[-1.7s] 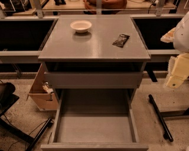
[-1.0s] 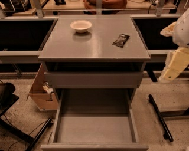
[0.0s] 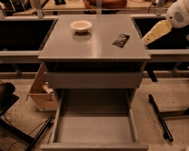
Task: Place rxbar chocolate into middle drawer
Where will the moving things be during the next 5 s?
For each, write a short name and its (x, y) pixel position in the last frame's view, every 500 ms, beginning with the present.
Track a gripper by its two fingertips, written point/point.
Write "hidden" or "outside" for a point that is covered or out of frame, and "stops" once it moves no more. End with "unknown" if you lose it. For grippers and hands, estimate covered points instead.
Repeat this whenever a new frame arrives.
robot gripper with yellow fingers: (142, 43)/(168, 9) (143, 44)/(168, 9) (137, 34)/(164, 10) (128, 24)/(158, 13) (119, 26)/(152, 22) (118, 26)/(150, 29) (117, 26)/(149, 31) (112, 27)/(144, 31) (107, 29)/(137, 32) (109, 36)/(135, 38) (114, 39)/(132, 40)

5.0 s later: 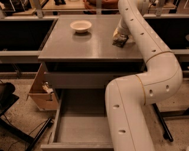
black rxbar chocolate bar: (121, 41) (122, 40) (128, 37) (135, 33) (142, 28) (148, 36) (150, 39) (150, 38) (149, 35) (146, 33) (142, 32)
robot gripper with yellow fingers: (114, 39)/(132, 40) (117, 39)/(130, 40) (122, 35)/(134, 37) (129, 30)/(140, 32) (136, 25)/(147, 27) (142, 33)/(153, 34) (144, 35)/(155, 37) (143, 34)/(154, 36) (142, 31)/(154, 33) (139, 30)/(152, 32) (135, 31)/(150, 32)

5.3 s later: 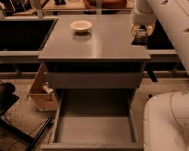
black rxbar chocolate bar: (141, 36) (144, 41) (145, 46) (144, 53) (148, 71) (155, 94) (145, 108) (122, 113) (113, 118) (105, 123) (96, 124)
robot gripper with yellow fingers: (133, 35)/(149, 35) (137, 41)/(152, 40) (139, 45)/(154, 44) (137, 52)/(152, 52) (141, 68)/(156, 69) (149, 87)/(164, 92) (140, 99)/(154, 105) (117, 105)/(129, 111) (109, 111)/(120, 116) (100, 116)/(111, 120) (92, 118)/(102, 121)

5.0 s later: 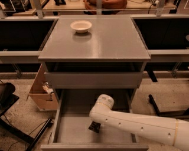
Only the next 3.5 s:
black rxbar chocolate bar: (96, 124) (93, 125) (93, 124) (90, 123) stops
robot gripper with yellow fingers: (92, 118)/(102, 121) (89, 118)/(99, 121) (89, 118)/(99, 120) (84, 118)/(103, 121) (80, 117)/(108, 122) (80, 113)/(112, 119) (85, 102)/(119, 110) (90, 95)/(128, 108)

